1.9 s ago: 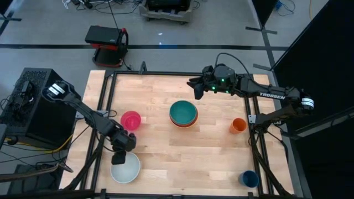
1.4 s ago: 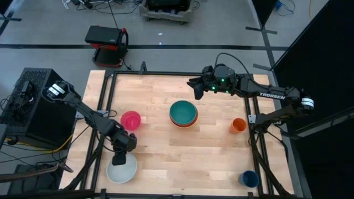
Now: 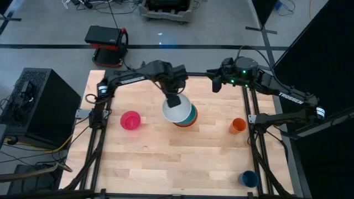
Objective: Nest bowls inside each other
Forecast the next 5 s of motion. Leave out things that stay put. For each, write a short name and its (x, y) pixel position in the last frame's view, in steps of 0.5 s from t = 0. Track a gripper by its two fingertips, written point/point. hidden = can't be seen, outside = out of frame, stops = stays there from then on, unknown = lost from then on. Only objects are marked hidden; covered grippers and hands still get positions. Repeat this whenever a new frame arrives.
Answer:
white bowl: (177, 108) (180, 112) (181, 113) (182, 113) (183, 112) (184, 108) (183, 109) (182, 111) stops
robot's left gripper: (174, 98)/(174, 98) (177, 101)/(177, 101) (177, 102)/(177, 102) (178, 102)/(178, 102) (179, 101)/(179, 101) (179, 99)/(179, 99) (175, 102)/(175, 102) (176, 104)/(176, 104) stops

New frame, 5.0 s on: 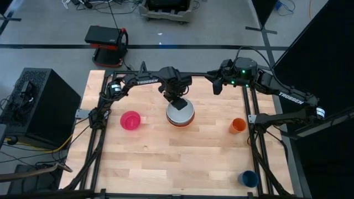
pink bowl: (131, 121) (131, 121) (131, 121) (131, 121) (131, 121) (131, 121) (131, 121) (131, 121) (137, 122) (154, 108) (174, 103)
robot's left gripper: (174, 103)/(176, 106) (176, 98)/(179, 101) (175, 95)/(178, 99) (167, 91)/(169, 96) (145, 104)/(147, 108) (130, 115)/(133, 119) (124, 116)/(128, 120) (123, 117)/(128, 121) (130, 120)/(130, 120) (150, 103)/(150, 103) (171, 96)/(171, 96)

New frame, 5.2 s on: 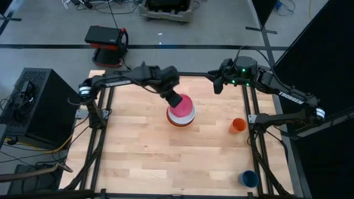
orange cup: (238, 126) (238, 126) (238, 126) (238, 126) (238, 126) (238, 126) (238, 126) (238, 126) (236, 127) (234, 128) (229, 127)
robot's left gripper: (176, 99)/(176, 99) (174, 101)/(174, 101) (173, 103)/(173, 103) (174, 103)/(175, 103) (175, 101)/(177, 104) (182, 90)/(185, 93) (184, 82)/(187, 86) stops
robot's right gripper: (206, 76)/(208, 73) (206, 77)/(208, 74) (206, 77)/(208, 74) (206, 77)/(208, 74) (206, 76)/(208, 74) (219, 81)/(222, 78) (235, 102)/(237, 99) (239, 115)/(241, 111) (238, 121)/(240, 117) (237, 121)/(238, 120) (233, 121)/(233, 121)

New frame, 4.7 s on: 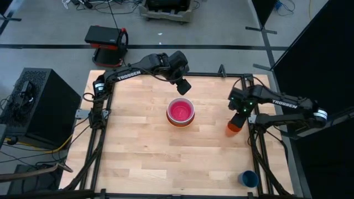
orange cup: (233, 128) (225, 124) (213, 113) (200, 104) (188, 97) (184, 90) (184, 90) (184, 90) (184, 89) (184, 91) (183, 98)
robot's left gripper: (184, 82)/(187, 86) (185, 84)/(188, 88) (189, 91)/(190, 96) (185, 89)/(186, 95) (182, 85)/(185, 89) (178, 81)/(182, 85) (178, 81)/(182, 84) (179, 82)/(182, 85) stops
robot's right gripper: (237, 122)/(237, 121) (228, 117)/(228, 117) (217, 107)/(217, 107) (206, 98)/(206, 98) (195, 90)/(195, 90) (191, 84)/(191, 84) (190, 84)/(190, 84) stops

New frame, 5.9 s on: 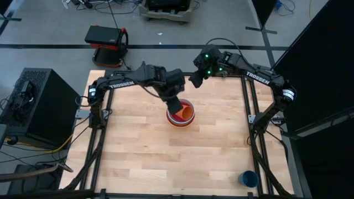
orange cup: (183, 112) (183, 112) (183, 112) (183, 112) (183, 112) (182, 112) (182, 112) (182, 113) (185, 112) (177, 106) (172, 101)
robot's left gripper: (182, 100)/(182, 100) (184, 108)/(186, 112) (183, 107)/(185, 110) (183, 108)/(183, 108) (183, 108)/(184, 109) (181, 108)/(184, 113) (179, 105)/(182, 110) (178, 111)/(180, 116) (181, 108)/(181, 108) (173, 99)/(173, 99) (170, 91)/(170, 91)

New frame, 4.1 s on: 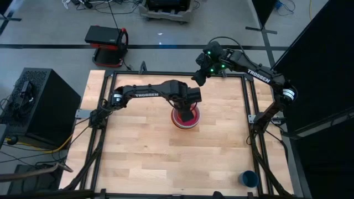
orange cup: (185, 112) (175, 104) (172, 98) (167, 96) (155, 109) (157, 113) (159, 114) (161, 115) (162, 116) stops
robot's left gripper: (181, 106)/(181, 106) (172, 99)/(172, 99) (170, 89)/(170, 89) (163, 91)/(163, 91) (153, 105)/(153, 105) (155, 111)/(155, 111) (156, 111)/(156, 111) (158, 112)/(158, 112) (158, 113)/(159, 114) (162, 105)/(165, 109) (172, 93)/(173, 96)
robot's right gripper: (192, 79)/(194, 76) (192, 79)/(195, 76) (193, 80)/(195, 77) (192, 80)/(195, 77) (192, 79)/(195, 77) (192, 80)/(195, 77) (192, 80)/(195, 77) (192, 80)/(195, 77) (192, 80)/(195, 77) (192, 79)/(195, 76) (197, 74)/(198, 71)

